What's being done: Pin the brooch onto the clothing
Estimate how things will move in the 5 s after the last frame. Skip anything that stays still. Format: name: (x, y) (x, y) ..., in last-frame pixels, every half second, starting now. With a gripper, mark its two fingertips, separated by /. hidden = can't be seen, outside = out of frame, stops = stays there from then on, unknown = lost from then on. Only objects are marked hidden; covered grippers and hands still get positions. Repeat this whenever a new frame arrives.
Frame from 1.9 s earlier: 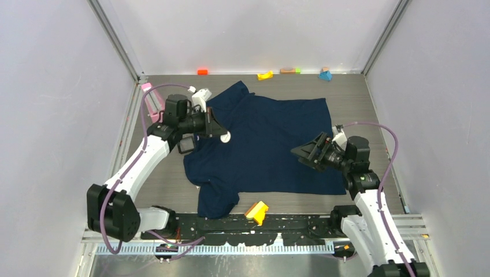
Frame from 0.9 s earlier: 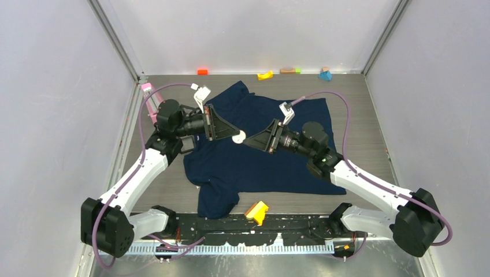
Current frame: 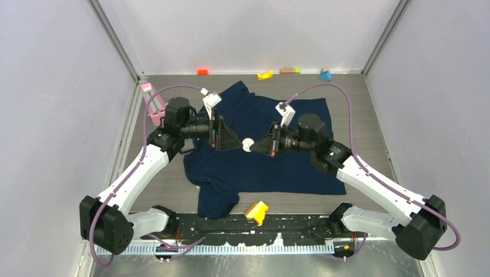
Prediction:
white round brooch: (248, 145) (251, 172) (253, 174) (254, 173) (253, 165) (252, 155) stops
robot's left gripper: (237, 137)/(243, 145) (248, 158)/(250, 164) (252, 168)/(252, 171) (254, 175)/(254, 176) (253, 167)/(253, 167) (252, 155)/(252, 156) (252, 155)/(252, 156) (252, 156)/(252, 156) (252, 157)/(252, 157) stops
robot's right gripper: (251, 148)/(251, 148) (256, 173)/(256, 173) (258, 176)/(258, 176) (259, 176)/(259, 176) (264, 166)/(272, 155) (256, 158)/(260, 155) (255, 158)/(257, 156) stops

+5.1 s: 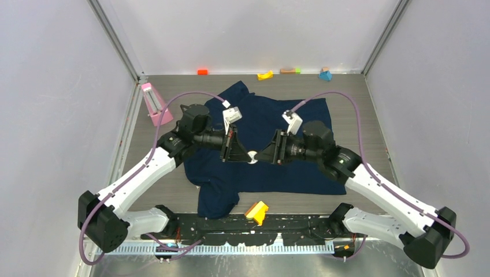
white round brooch: (252, 157) (227, 154) (201, 152) (190, 151) (188, 151) (187, 151) (187, 151) (187, 151) (188, 151) (190, 153) (205, 165)
robot's left gripper: (251, 159)/(252, 159) (241, 149)/(241, 149) (202, 153)/(202, 153) (190, 152)/(191, 152) (188, 152)/(189, 152) (187, 152)/(188, 152) (187, 152)/(188, 152) (187, 152)/(188, 152) (187, 152)/(188, 152) (190, 153)/(191, 153) (207, 171)/(208, 171)
robot's right gripper: (255, 156)/(261, 156) (263, 152)/(274, 151) (232, 185)/(243, 182) (209, 192)/(217, 187) (202, 199)/(209, 193) (199, 199)/(199, 199) (199, 215)/(199, 215) (202, 198)/(211, 189) (215, 178)/(226, 173) (217, 182)/(224, 179) (225, 180)/(225, 180)

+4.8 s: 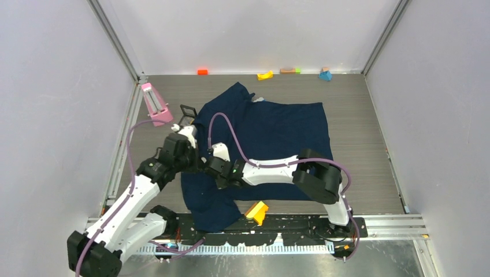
white round brooch: (202, 161) (210, 172) hidden hidden hidden (218, 173) (219, 172) stops
robot's left gripper: (203, 164)/(204, 164) (209, 174)/(209, 174) (214, 179)/(215, 179) (216, 178)/(217, 178) (217, 177)/(217, 177) (218, 176)/(218, 176) stops
robot's right gripper: (222, 180)/(222, 180) (226, 180)/(226, 180) (223, 177)/(223, 177) (221, 180)/(221, 180) (220, 181)/(220, 181) (220, 182)/(222, 181) (226, 183)/(234, 179) (224, 185)/(231, 182) (222, 186)/(222, 186) stops

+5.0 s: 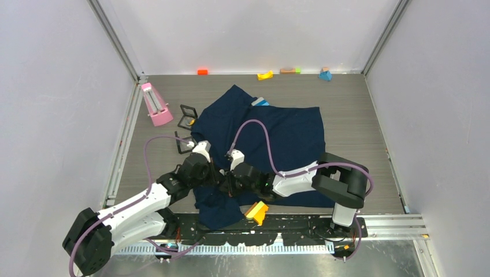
white round brooch: (222, 172) (222, 170) (225, 169) (228, 170) (228, 171) (228, 171) (228, 173) (228, 175) (229, 175) (234, 170) (236, 177)
navy blue T-shirt: (260, 157) (262, 157) (262, 157) (264, 158) (264, 158) (264, 158) (264, 158) (264, 158) (264, 158) (267, 160) (268, 165)
robot's left gripper: (222, 176)/(222, 175) (222, 173)/(223, 173) (226, 172)/(227, 172) (229, 173)/(229, 173) (229, 174)/(230, 174) (229, 175)/(230, 175) (230, 177)/(230, 177) (230, 178)/(230, 178) (229, 178)/(230, 178) (234, 172)/(235, 172) (235, 179)/(235, 179)
robot's right gripper: (220, 188)/(221, 188) (243, 169)/(255, 164) (247, 175)/(259, 169) (231, 179)/(239, 174) (231, 179)/(232, 178) (231, 180)/(231, 180) (230, 182)/(230, 182) (229, 184)/(229, 184) (228, 185)/(228, 185) (236, 181)/(242, 176) (249, 182)/(254, 172)

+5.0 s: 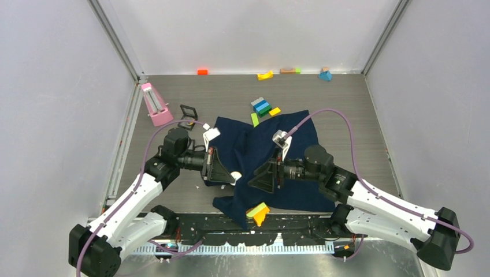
robot's right gripper: (249, 183)/(254, 172) (242, 192)/(246, 181) (236, 190)/(239, 181) (236, 187)/(239, 179) (236, 182)/(237, 179) (236, 180)/(238, 178) (238, 176)/(239, 174) (238, 173)/(239, 172) stops

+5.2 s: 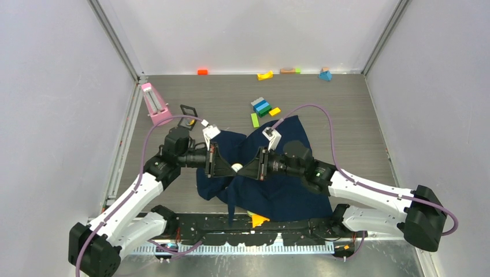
white round brooch: (237, 168) (232, 178) (215, 186) (211, 188) stops
robot's left gripper: (236, 173)/(236, 173) (231, 182)/(231, 182) (220, 167)/(232, 175) (200, 136)/(221, 136) (191, 121)/(211, 126) (188, 124)/(206, 131) (188, 122)/(204, 129) (186, 119)/(202, 126) (186, 121)/(197, 126) (188, 126)/(194, 129) (186, 122)/(196, 126)
robot's right gripper: (240, 170)/(242, 170) (252, 162)/(263, 160) (278, 150)/(294, 150) (290, 150)/(307, 150) (298, 151)/(314, 151) (299, 151)/(315, 152) (297, 153)/(313, 153) (297, 154)/(311, 153) (296, 155)/(308, 155) (294, 155)/(304, 155) (294, 156)/(303, 155)

